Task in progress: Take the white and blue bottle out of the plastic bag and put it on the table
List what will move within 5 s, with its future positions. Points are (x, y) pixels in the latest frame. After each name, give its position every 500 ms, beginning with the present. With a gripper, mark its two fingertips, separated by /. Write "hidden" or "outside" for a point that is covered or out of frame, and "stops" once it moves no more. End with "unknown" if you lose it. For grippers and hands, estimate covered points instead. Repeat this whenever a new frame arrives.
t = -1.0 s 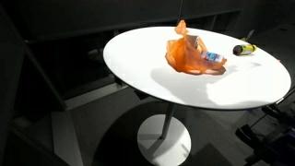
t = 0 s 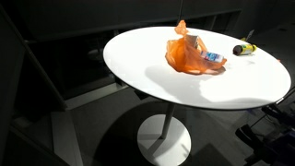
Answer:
black robot gripper: outside outside outside outside outside outside (206, 26)/(214, 18) (199, 35)/(206, 26) (195, 38)/(200, 30) (191, 39)/(196, 34) (191, 37)/(195, 34)

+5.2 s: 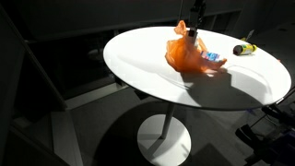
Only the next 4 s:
white and blue bottle: (190, 46) (196, 28) (205, 23) (214, 21) (213, 35) (213, 40) stops
black robot gripper: (191, 36)/(195, 33) (199, 18)/(202, 14) (209, 13)/(211, 10) (218, 12)/(221, 9) (216, 26)/(219, 23) (215, 32)/(222, 25) (218, 22)/(229, 16) (228, 15)/(238, 10) outside

